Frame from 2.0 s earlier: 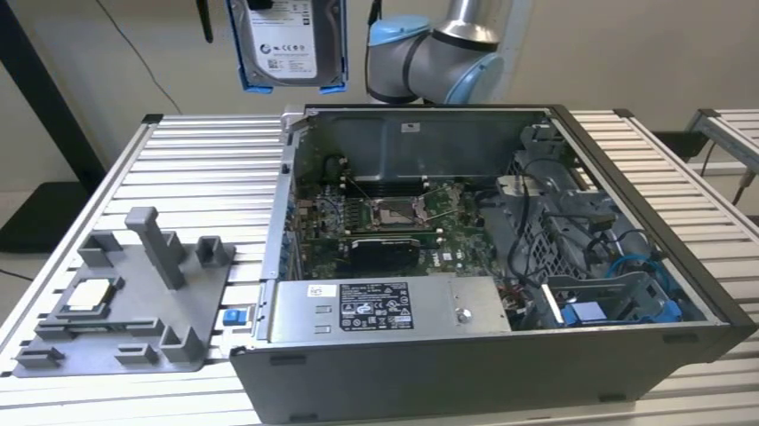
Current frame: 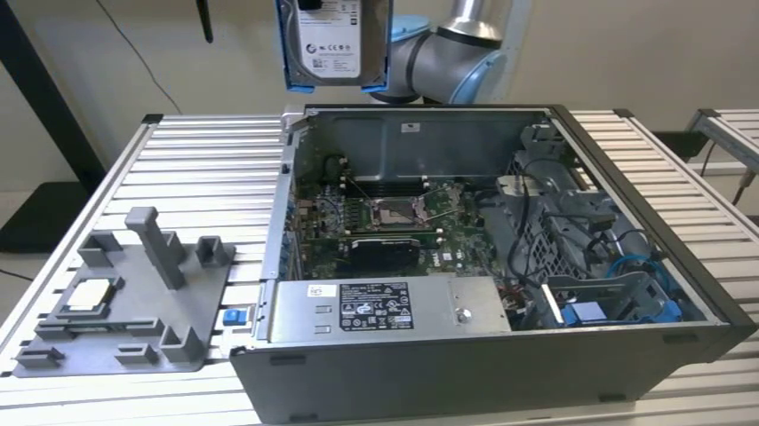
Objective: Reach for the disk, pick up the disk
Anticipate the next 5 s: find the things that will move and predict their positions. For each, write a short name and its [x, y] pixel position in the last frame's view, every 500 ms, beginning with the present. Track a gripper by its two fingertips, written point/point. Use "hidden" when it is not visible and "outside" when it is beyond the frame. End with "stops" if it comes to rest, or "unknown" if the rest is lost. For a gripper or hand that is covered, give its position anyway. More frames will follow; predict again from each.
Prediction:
hard disk in blue caddy: [336, 32] [347, 32] [357, 32] [368, 32] [378, 32] [388, 32] [396, 32] [405, 32] [414, 32] [428, 33] [441, 34]
gripper: [312, 3]/[312, 3] [323, 3]/[323, 3] [334, 3]/[334, 3] [344, 3]/[344, 3] [354, 3]/[354, 3] [364, 3]/[364, 3] [373, 3]/[373, 3] [383, 3]/[383, 3] [392, 3]/[392, 3] [402, 3]/[402, 3] [416, 4]/[416, 4]

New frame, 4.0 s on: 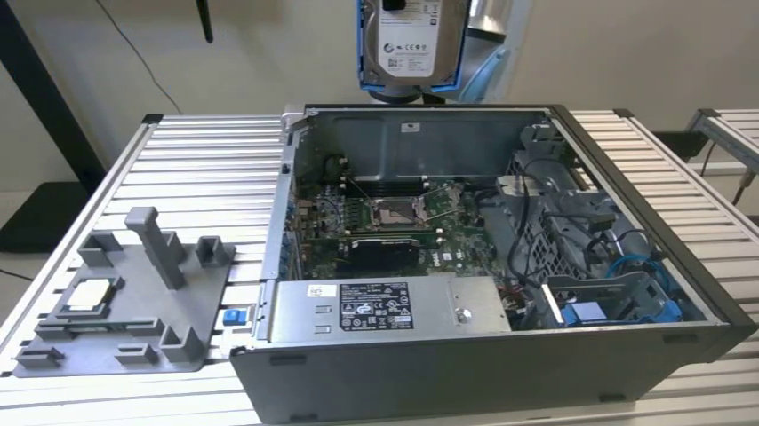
hard disk in blue caddy: [414, 32] [428, 33] [441, 34] [455, 35] [468, 35] [483, 34] [497, 33] [511, 31] [526, 30] [536, 30] [547, 30]
gripper: [392, 3]/[392, 3] [402, 3]/[402, 3] [416, 4]/[416, 4] [432, 4]/[432, 4] [448, 4]/[448, 4] [464, 4]/[464, 4] [479, 4]/[479, 4] [494, 4]/[494, 4] [508, 4]/[508, 4] [521, 4]/[521, 4] [533, 5]/[533, 5]

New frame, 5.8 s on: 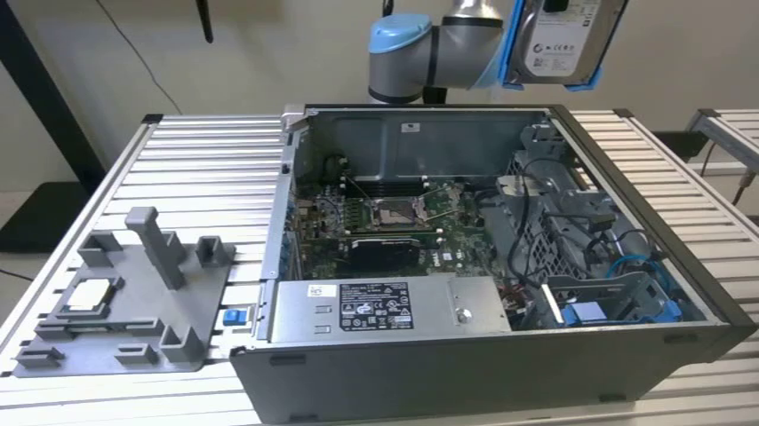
hard disk in blue caddy: [565, 30] [567, 30] [570, 30] [573, 30] [576, 31] [579, 33] [581, 34] [584, 36] [589, 39] [593, 42] [598, 44]
gripper: [550, 5]/[550, 5] [555, 5]/[555, 5] [555, 5]/[555, 5] [556, 5]/[556, 5] [558, 7]/[558, 7] [560, 9]/[560, 9] [563, 11]/[563, 11] [566, 13]/[566, 13] [569, 16]/[569, 16] [572, 19]/[572, 19] [576, 22]/[576, 22]

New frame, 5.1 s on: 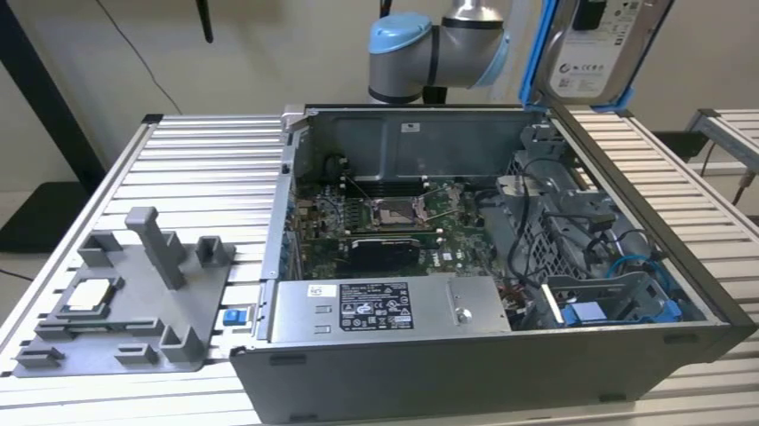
hard disk in blue caddy: [599, 45] [603, 48] [607, 50] [611, 53] [615, 55] [619, 57] [623, 60] [625, 61] [627, 62] [628, 63] [638, 67]
gripper: [577, 23]/[577, 23] [581, 26]/[581, 26] [585, 29]/[585, 29] [589, 33]/[589, 33] [593, 36]/[593, 36] [596, 39]/[596, 39] [597, 40]/[597, 40] [597, 40]/[597, 40] [597, 40]/[597, 40] [600, 42]/[600, 42] [615, 52]/[615, 52]

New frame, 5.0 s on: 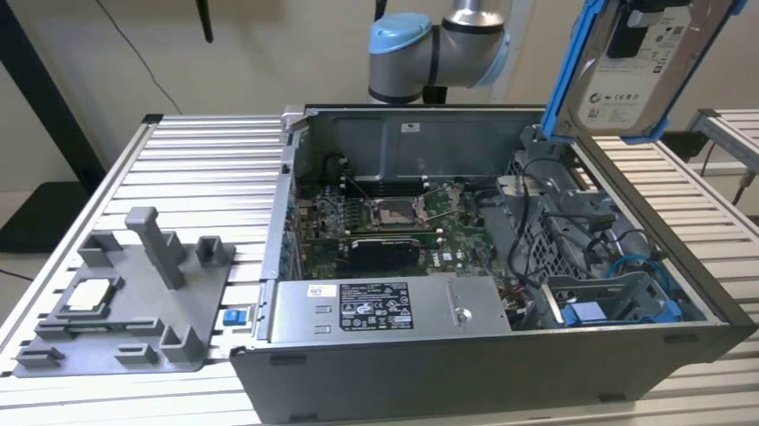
hard disk in blue caddy: [638, 67] [656, 78] [673, 90] [690, 103] [712, 120] [723, 138] [725, 156] [716, 167] [708, 176] [702, 182] [698, 186]
gripper: [615, 52]/[615, 52] [631, 64]/[631, 64] [647, 78]/[647, 78] [664, 95]/[664, 95] [682, 115]/[682, 115] [695, 138]/[695, 138] [692, 154]/[692, 154] [684, 165]/[684, 165] [676, 175]/[676, 175] [669, 185]/[669, 185] [665, 189]/[665, 189]

